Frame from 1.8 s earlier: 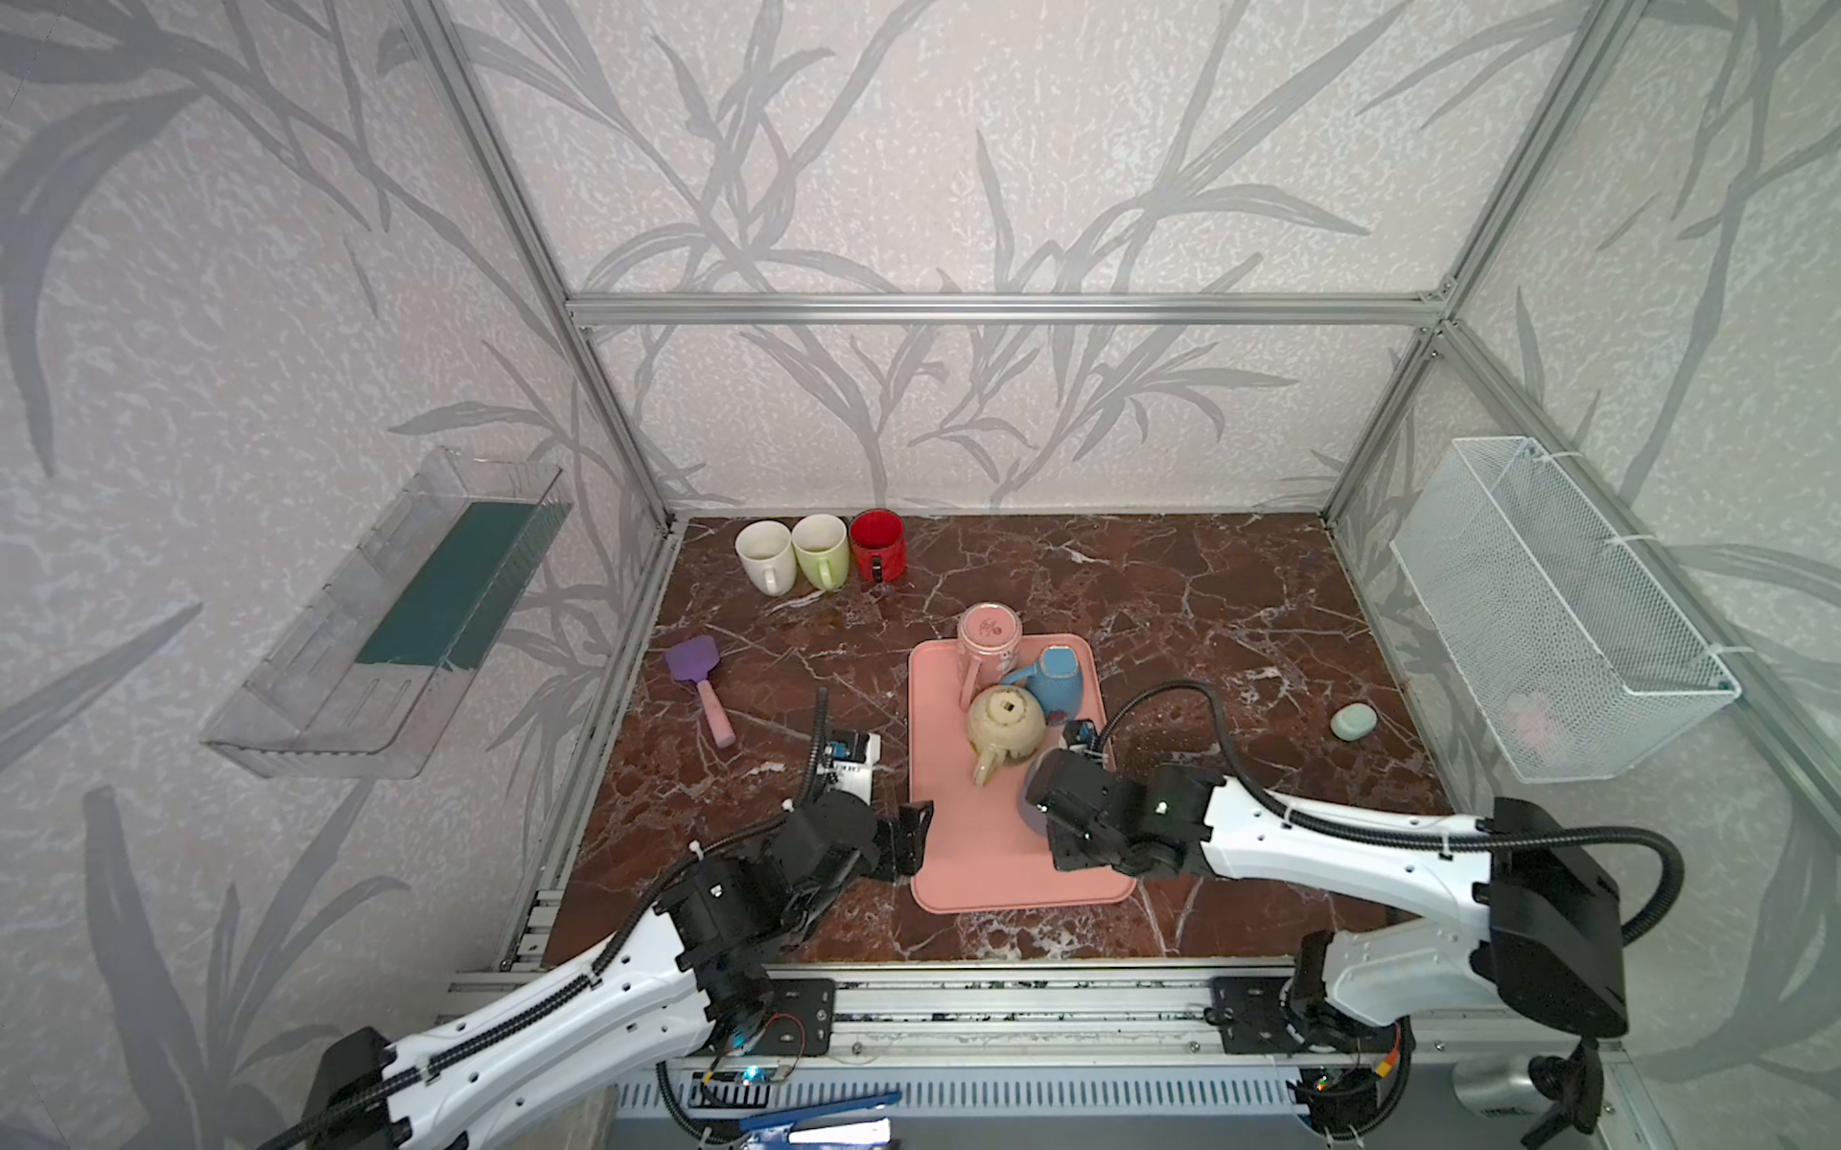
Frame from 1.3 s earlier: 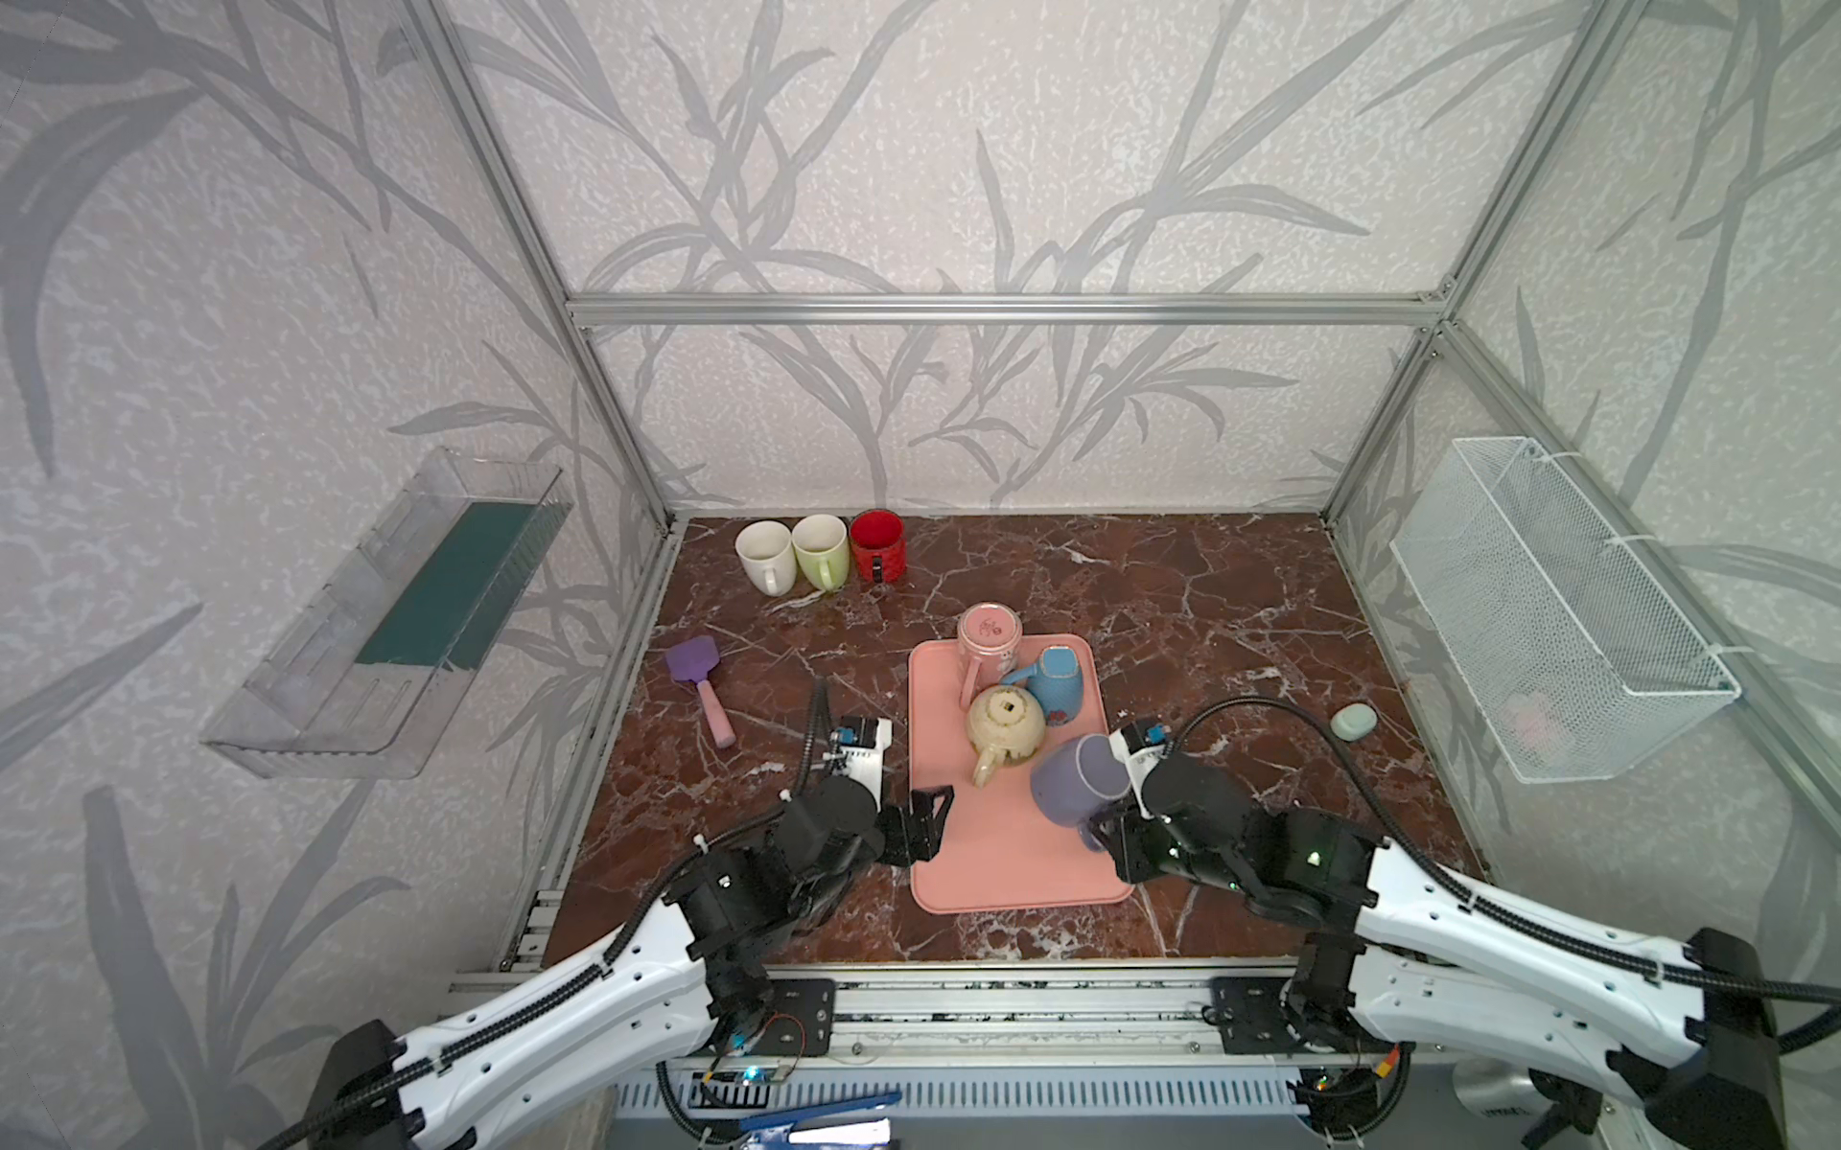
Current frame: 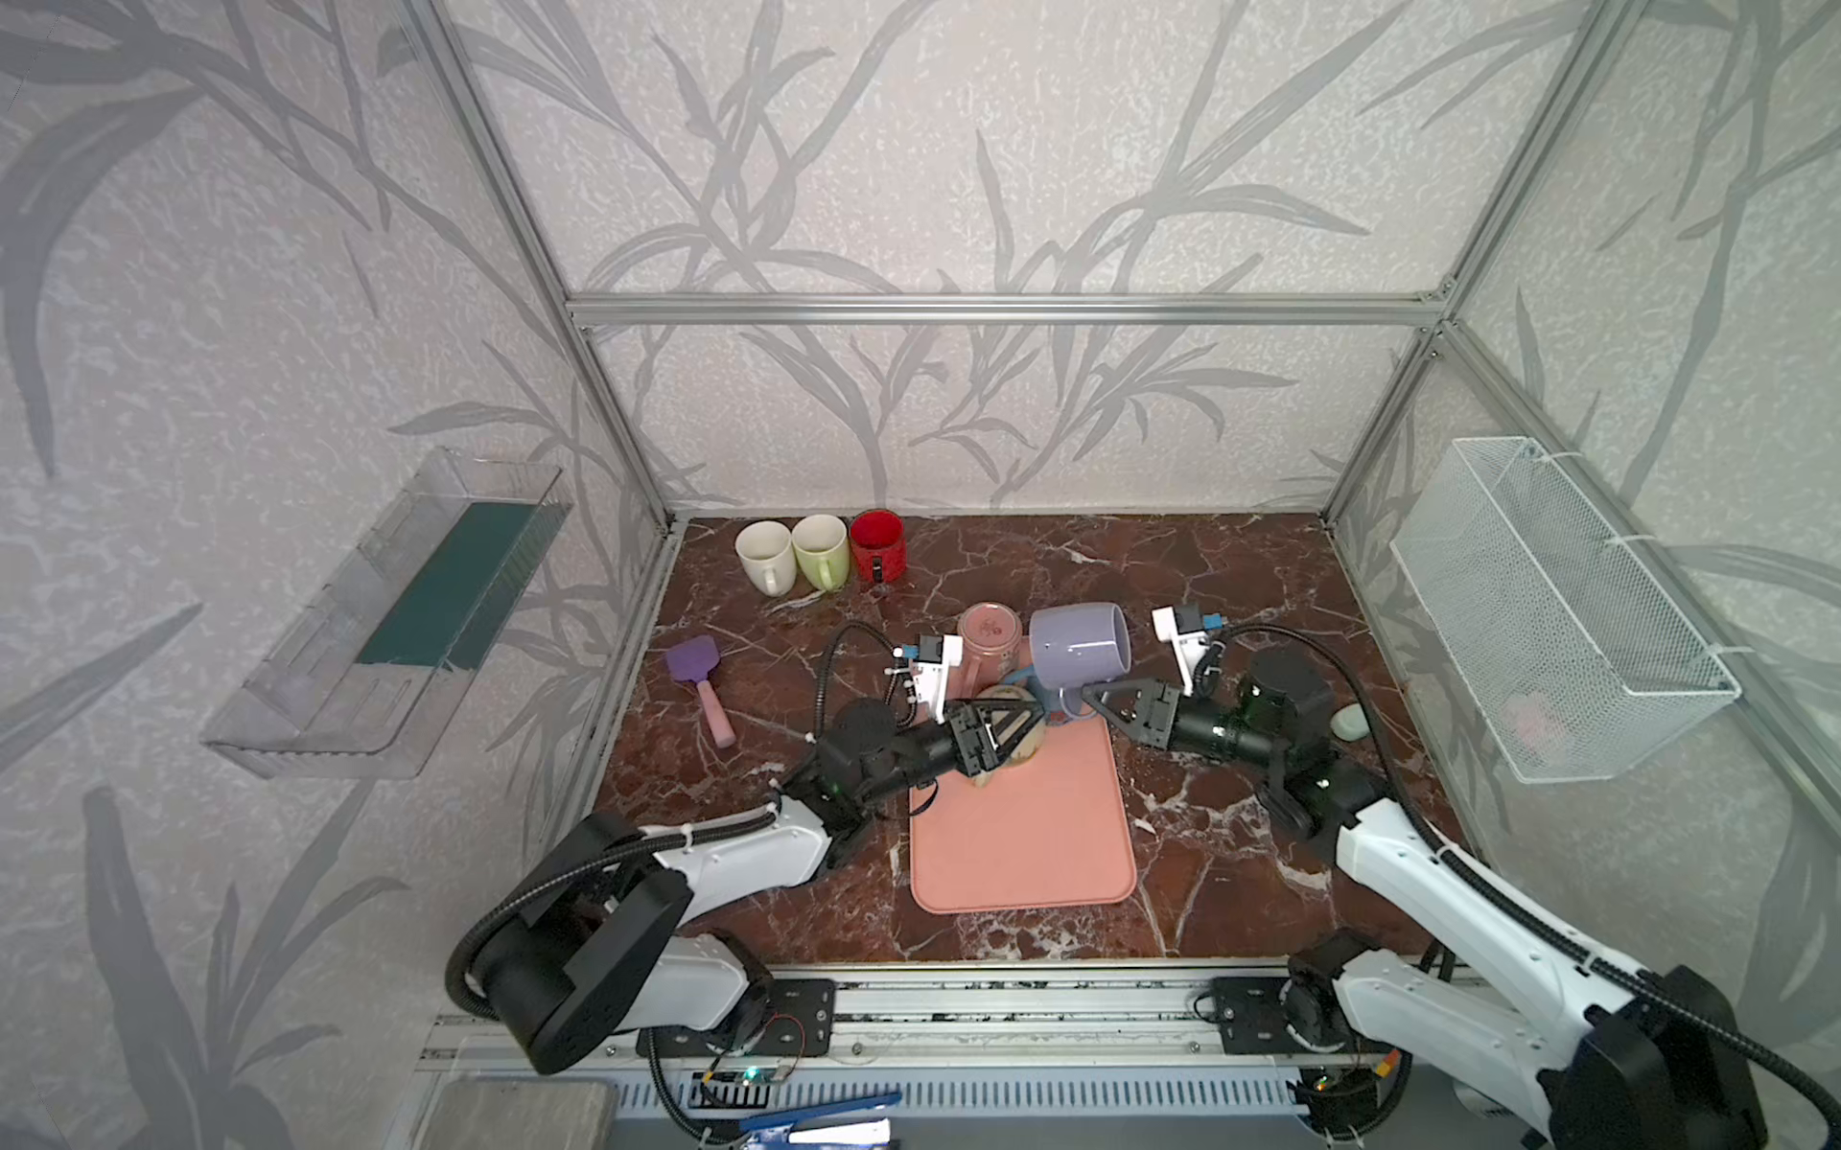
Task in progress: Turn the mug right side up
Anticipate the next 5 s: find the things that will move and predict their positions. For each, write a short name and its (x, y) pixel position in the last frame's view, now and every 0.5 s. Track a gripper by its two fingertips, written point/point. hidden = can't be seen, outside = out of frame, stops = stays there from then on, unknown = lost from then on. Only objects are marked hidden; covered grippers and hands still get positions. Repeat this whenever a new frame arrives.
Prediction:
purple mug: (1079, 647) (1064, 625) (1059, 615) (1056, 609) (1055, 613) (1020, 628) (970, 630) (941, 602) (940, 576) hidden hidden
left gripper: (1041, 704)/(1027, 724) (1056, 673)/(1041, 693) (1059, 663)/(1047, 678) (1059, 658)/(1051, 669) (1055, 664)/(1049, 673) (1023, 672)/(1017, 683) (973, 675)/(968, 687) (939, 651)/(931, 657) (945, 622)/(934, 623) (957, 590)/(945, 590) (967, 561)/(955, 561)
right gripper: (1082, 690)/(1087, 701) (1070, 668)/(1075, 678) (1063, 658)/(1069, 667) (1059, 652)/(1065, 662) (1055, 654)/(1067, 675) (1055, 658)/(1075, 688) (1066, 686)/(1086, 717) (1055, 732)/(1082, 767) (1055, 751)/(1084, 783) stops

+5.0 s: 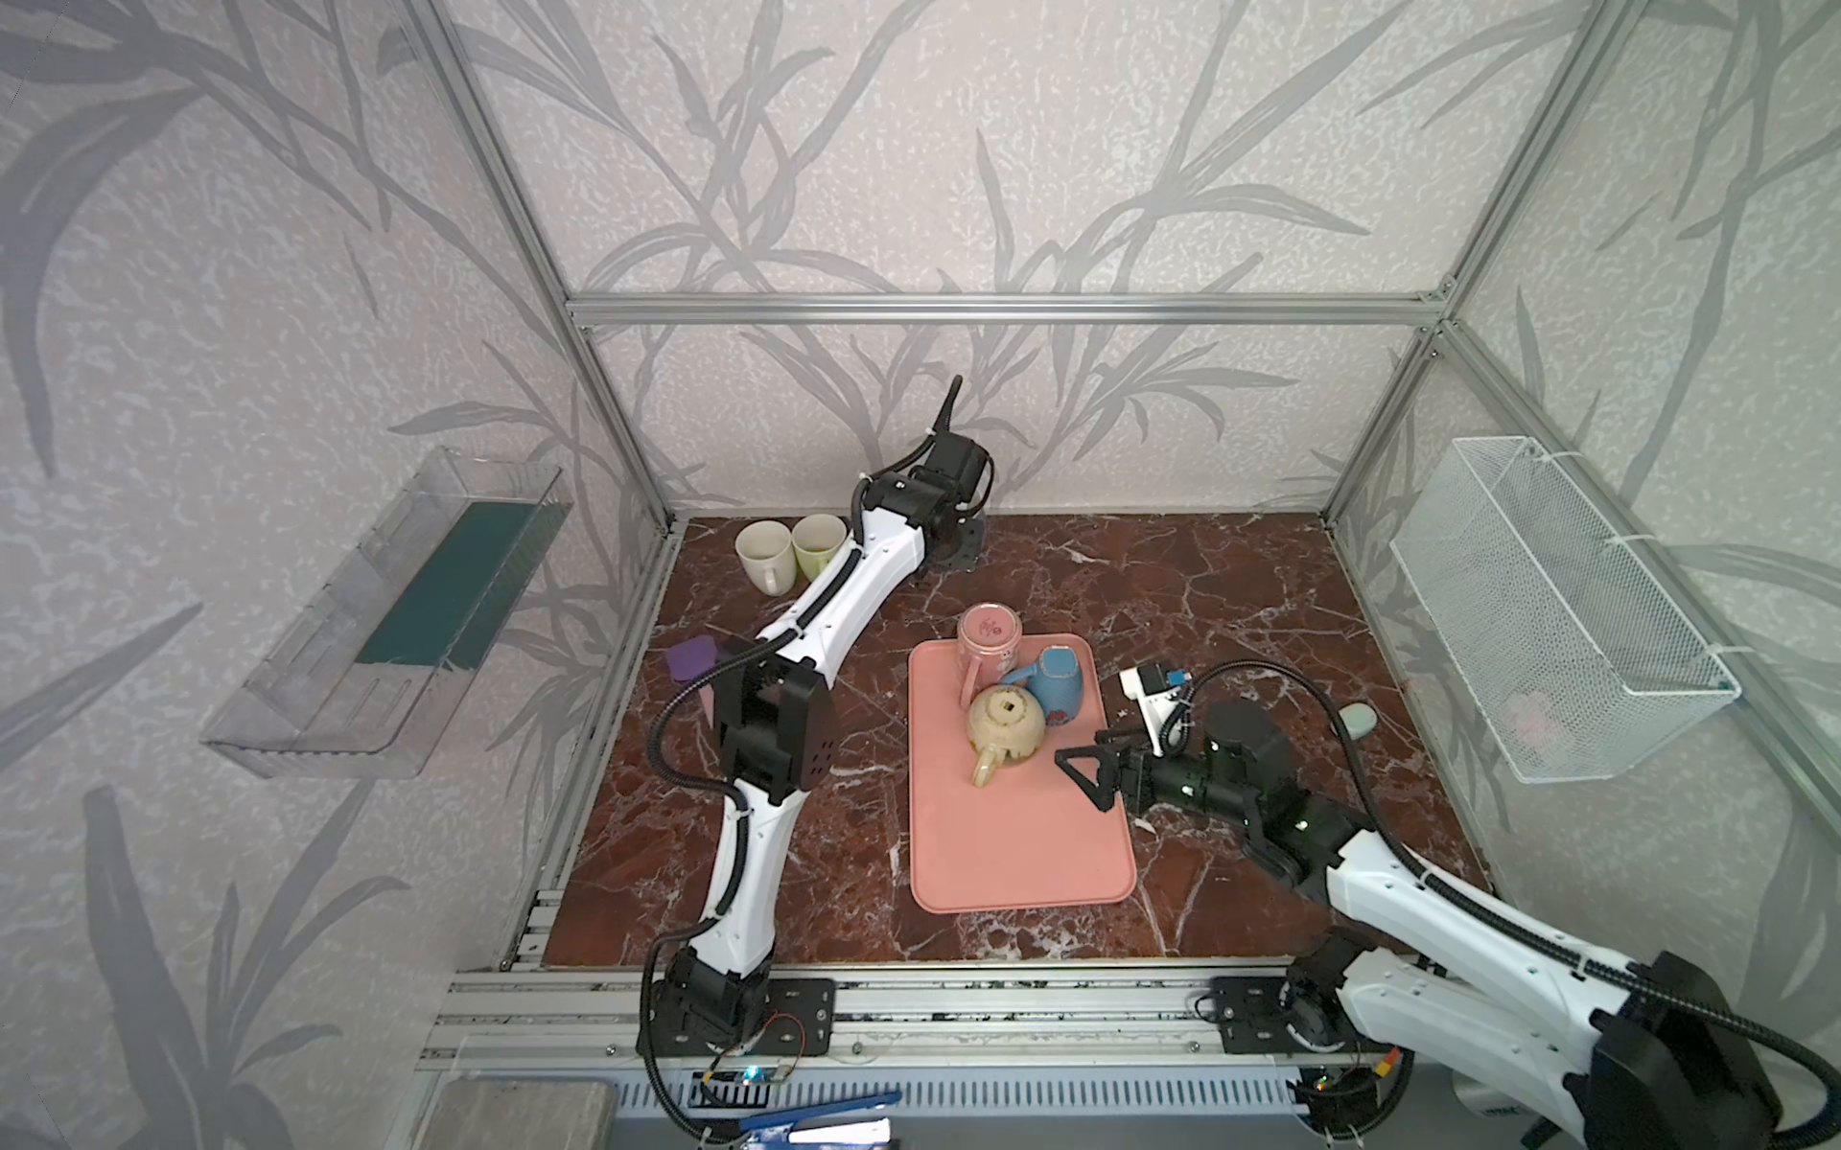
left gripper: (967, 561)/(955, 561) (952, 569)/(941, 569) (946, 575)/(935, 575) (942, 581)/(931, 581) (942, 585)/(927, 585) (949, 583)/(923, 583) (962, 584)/(928, 583) (978, 589)/(941, 586) (966, 655)/(930, 656) (979, 718)/(946, 715) (1007, 768)/(975, 756)
right gripper: (1053, 753)/(1085, 785) (1047, 757)/(1078, 789) (1041, 759)/(1073, 791) (1041, 759)/(1073, 791) (1041, 759)/(1073, 791) (1045, 757)/(1075, 791) (1056, 754)/(1083, 788) (1070, 750)/(1096, 785) (1085, 771)/(1110, 805) (1100, 788)/(1123, 823) (1115, 801)/(1135, 837)

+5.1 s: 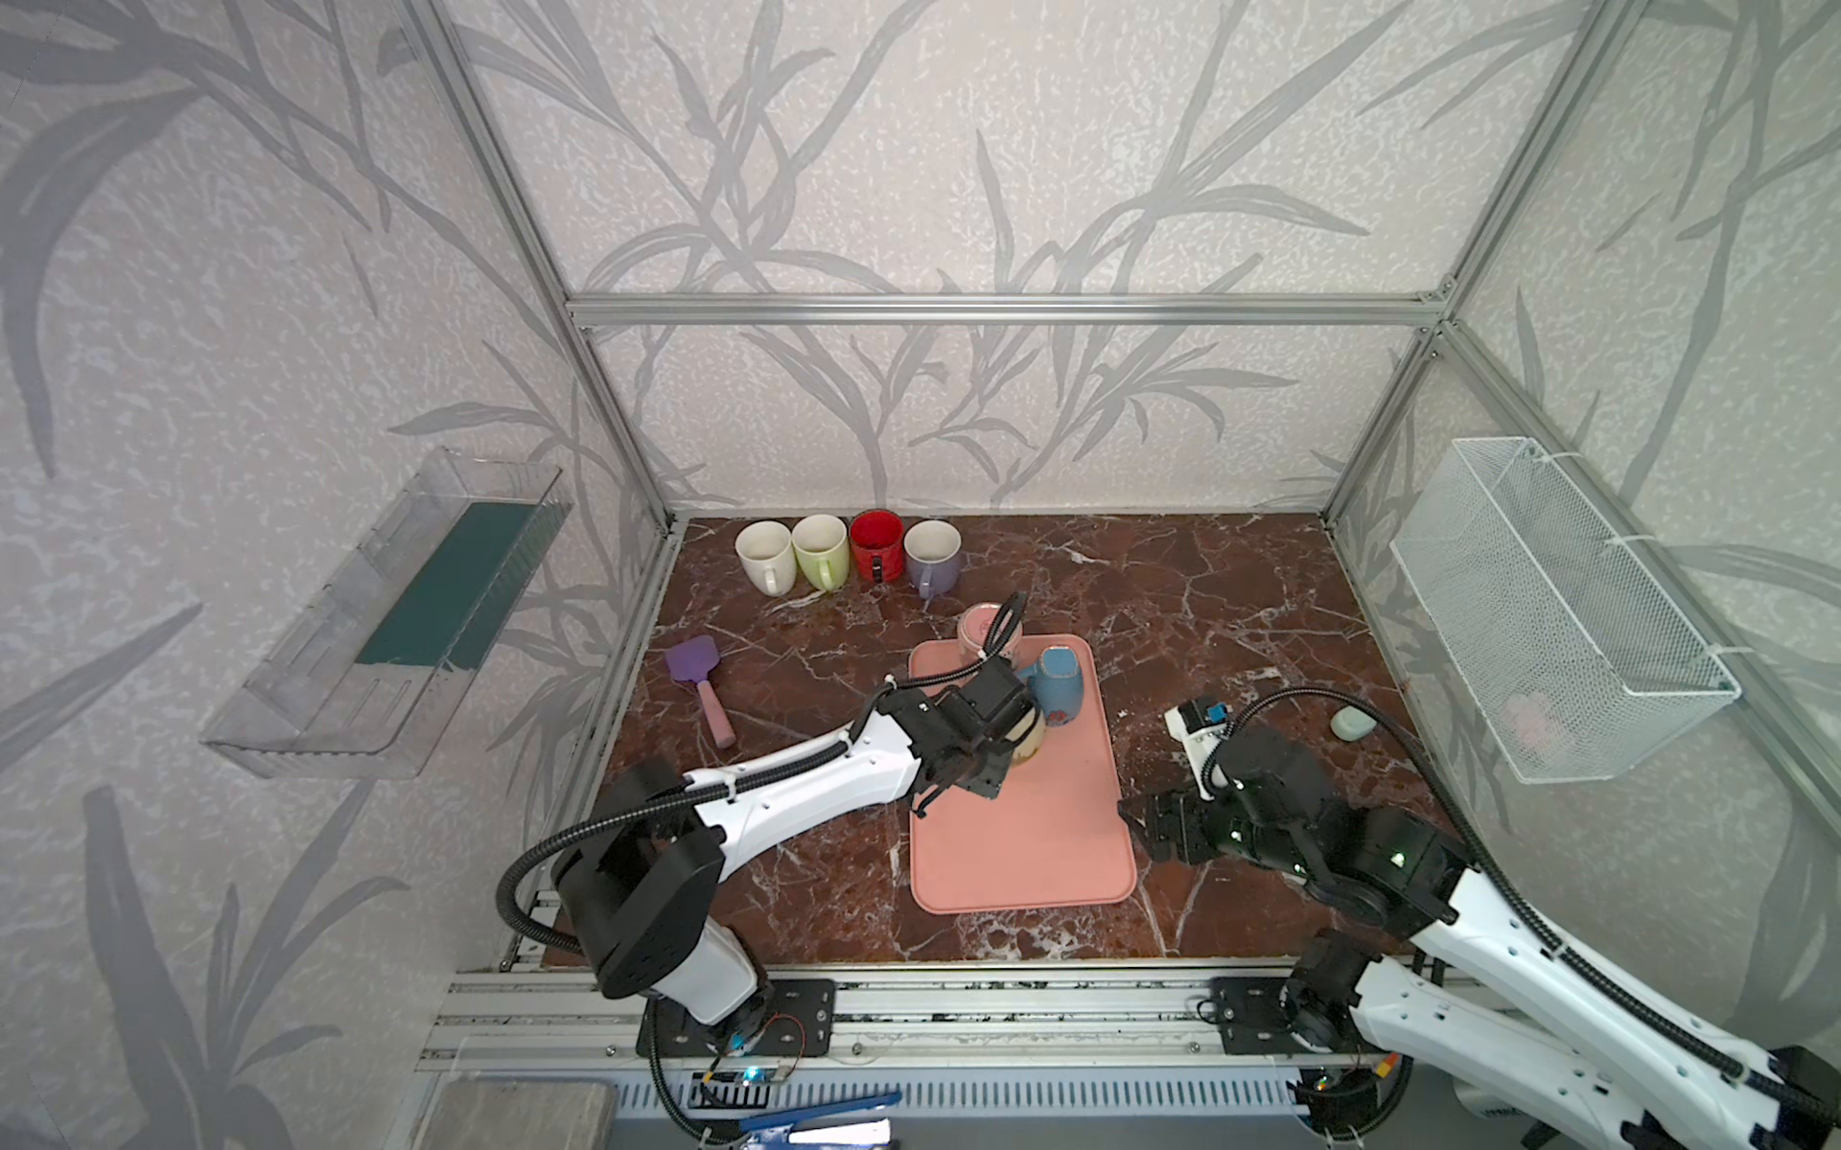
left gripper: (1010, 768)/(978, 756) (1033, 770)/(1001, 762) (1070, 776)/(1039, 773) (985, 741)/(961, 769) (886, 752)/(866, 789) (869, 757)/(850, 798) (853, 763)/(835, 807) (838, 768)/(821, 814) stops
right gripper: (1116, 802)/(1136, 837) (1108, 759)/(1125, 796) (1110, 742)/(1128, 776) (1053, 729)/(1071, 762) (973, 689)/(992, 717) (964, 685)/(988, 710) (954, 682)/(984, 702) (947, 679)/(981, 696) (951, 682)/(980, 695) stops

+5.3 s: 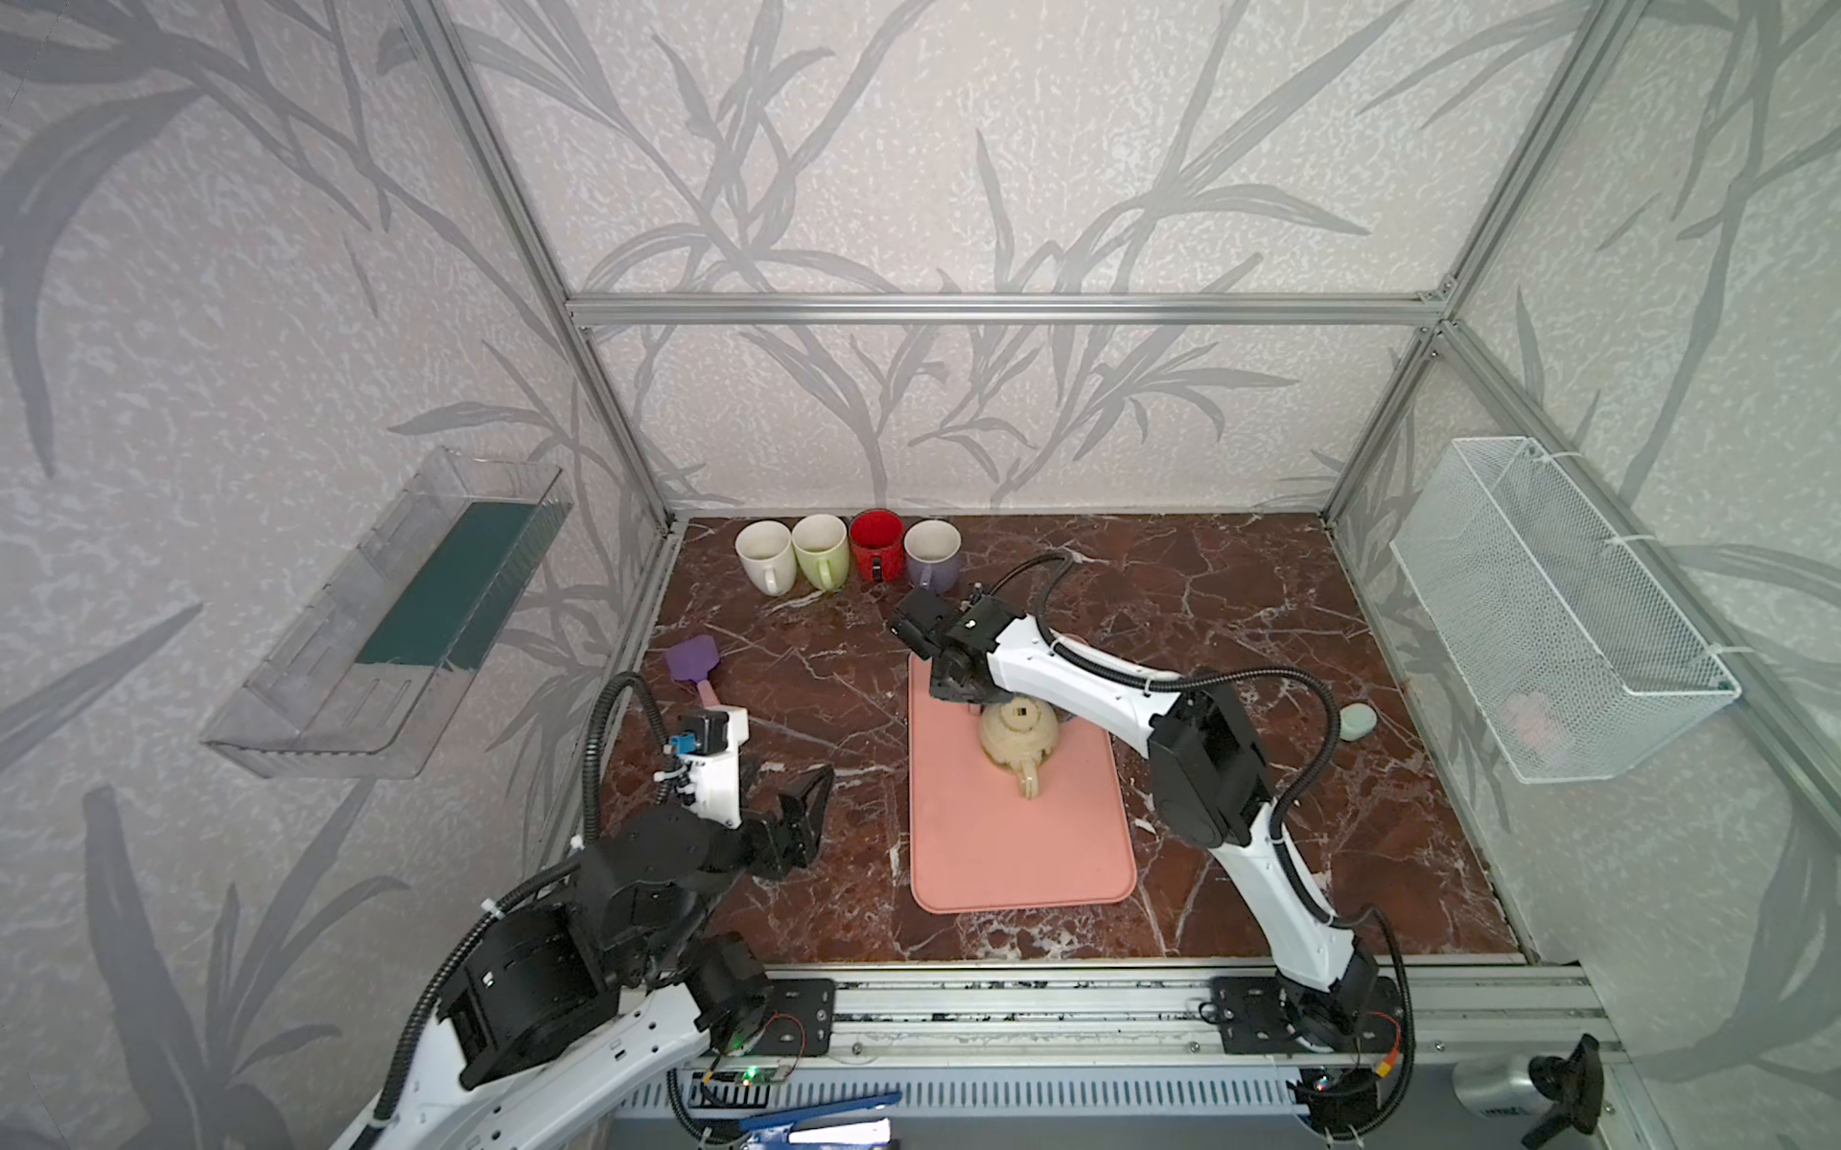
pink patterned mug: hidden hidden hidden (967, 690) (972, 679) (981, 661) (990, 639) (999, 612) stops
left gripper: (834, 770)/(817, 816) (828, 762)/(814, 811) (826, 758)/(811, 807) (829, 754)/(815, 802) (857, 752)/(842, 798) (900, 749)/(884, 795) (940, 734)/(922, 779) (975, 701)/(955, 741) (996, 674)/(979, 707) (1003, 662)/(990, 685) (1010, 657)/(1002, 672)
right gripper: (964, 690)/(975, 696) (958, 693)/(969, 699) (958, 715)/(969, 720) (961, 741)/(973, 747) (974, 732)/(984, 740) (991, 702)/(998, 712) (1004, 674)/(1010, 686) (1011, 650)/(1017, 662) stops

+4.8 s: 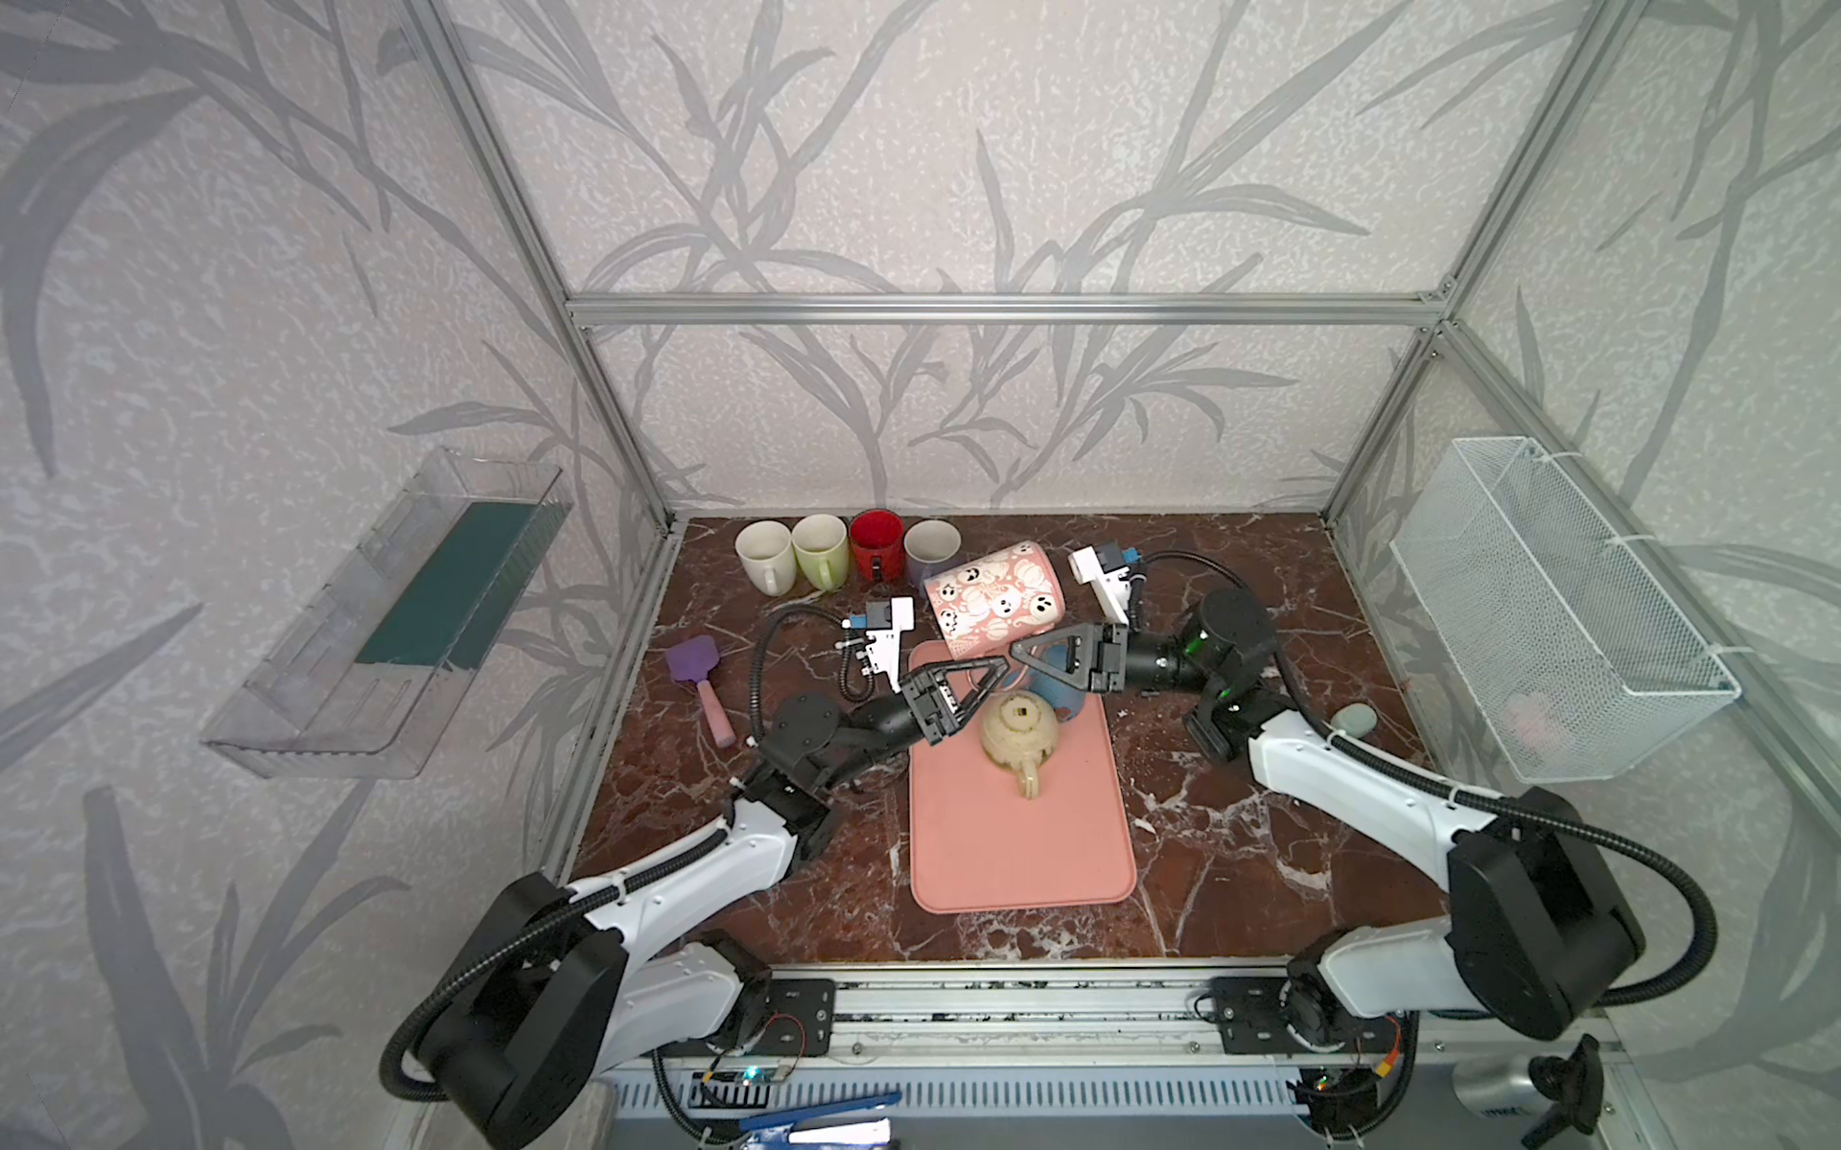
pink patterned mug: (995, 604) (994, 600) (974, 613) (934, 634) (922, 637) (926, 619) (956, 588) (988, 562) stops
left gripper: (1010, 658)/(998, 678) (1008, 656)/(1002, 668) (987, 664)/(981, 676) (946, 677)/(940, 688) (928, 680)/(922, 689) (927, 664)/(920, 671) (956, 630)/(946, 634) (991, 602)/(980, 604) (1000, 593)/(989, 594) stops
right gripper: (1010, 644)/(1015, 655) (1008, 641)/(1015, 655) (1006, 644)/(1019, 666) (1012, 656)/(1030, 682) (1021, 674)/(1038, 700) (1033, 690)/(1052, 716) (1049, 701)/(1071, 727) stops

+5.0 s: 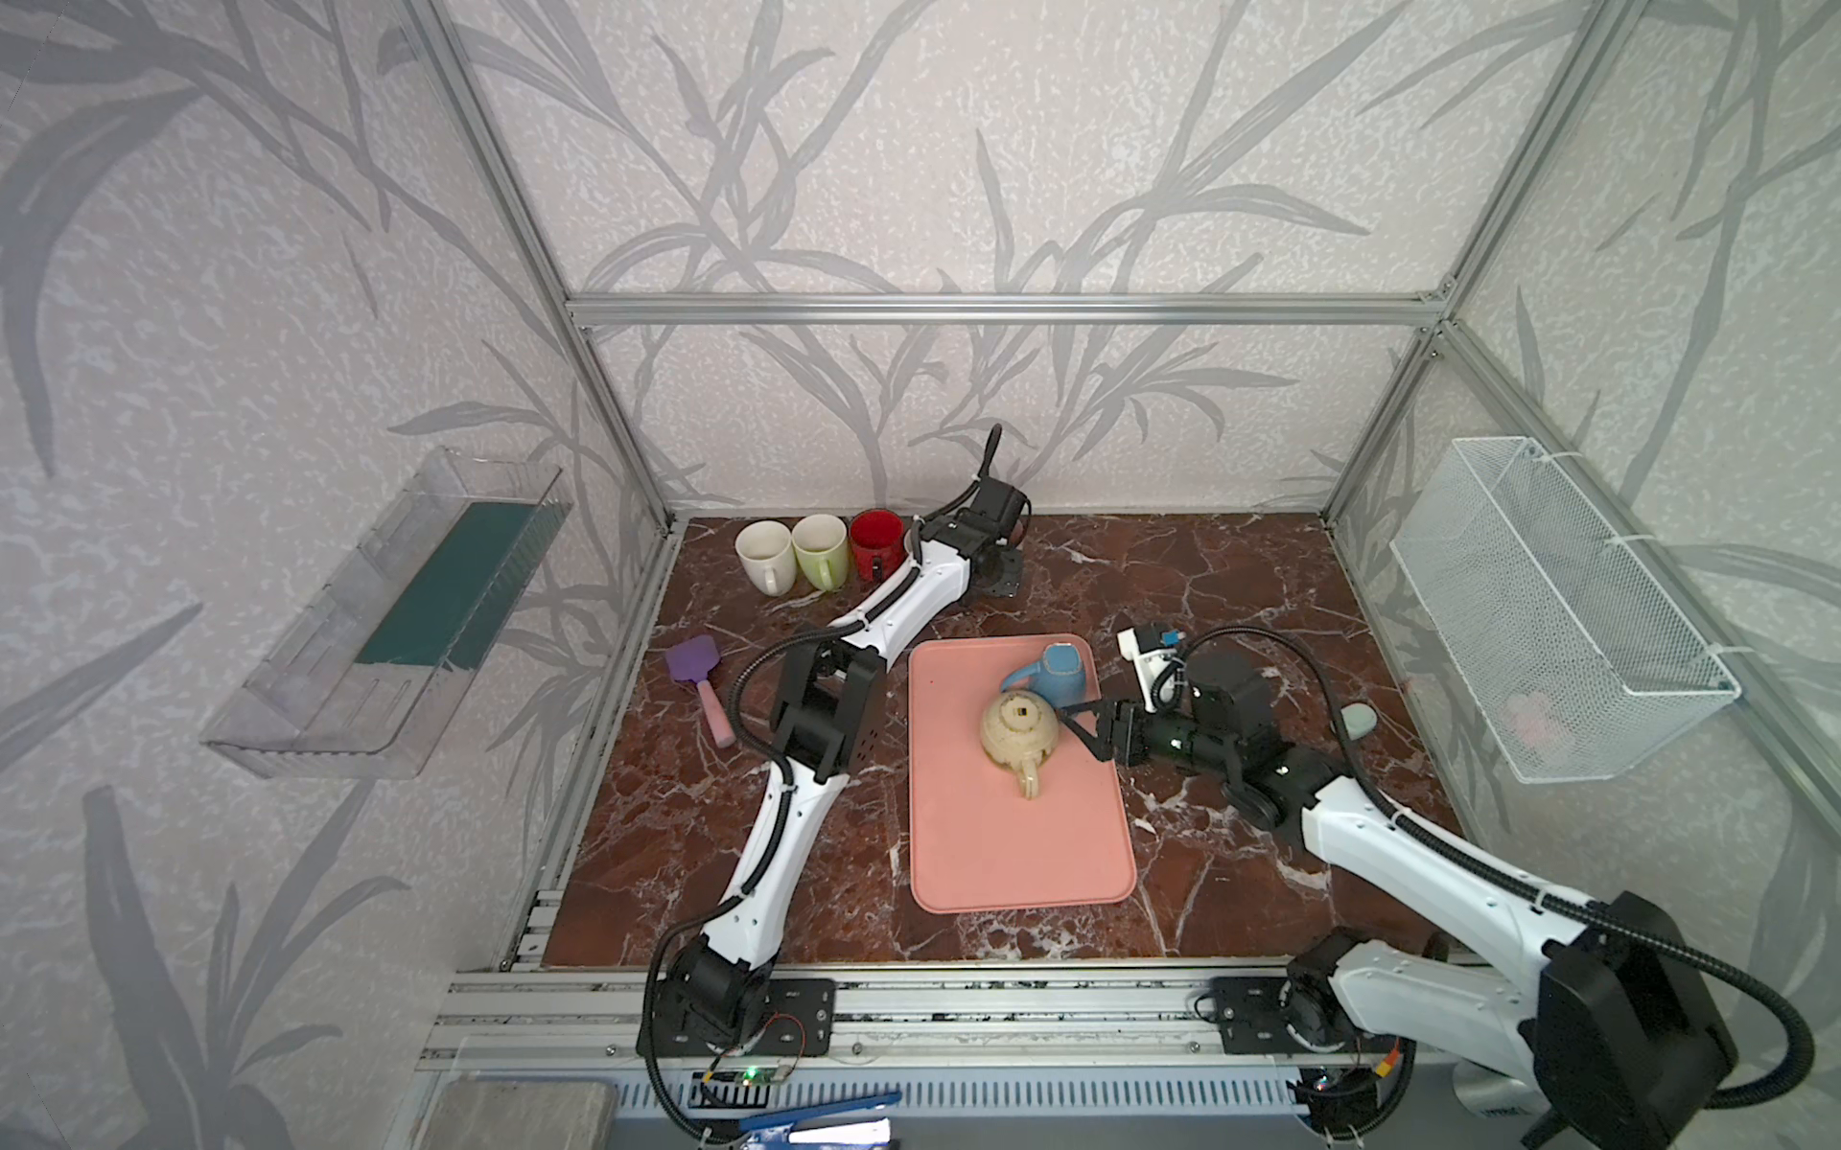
left gripper: (1004, 586)/(990, 586) (1012, 586)/(985, 584) (1019, 589)/(984, 585) (1018, 601)/(983, 595) (984, 621)/(949, 618) (966, 646)/(936, 652) (947, 671)/(922, 685) (929, 696)/(909, 719) (933, 698)/(913, 723) (932, 704)/(912, 733) (929, 716)/(912, 745)
right gripper: (1056, 707)/(1079, 736) (1056, 707)/(1079, 736) (1057, 707)/(1079, 736) (1058, 718)/(1078, 747) (1044, 756)/(1064, 788) (1036, 763)/(1057, 783) (1027, 770)/(1049, 778) (1018, 776)/(1041, 773) (1024, 776)/(1039, 775) (1027, 768)/(1036, 776) (1013, 750)/(1018, 762)

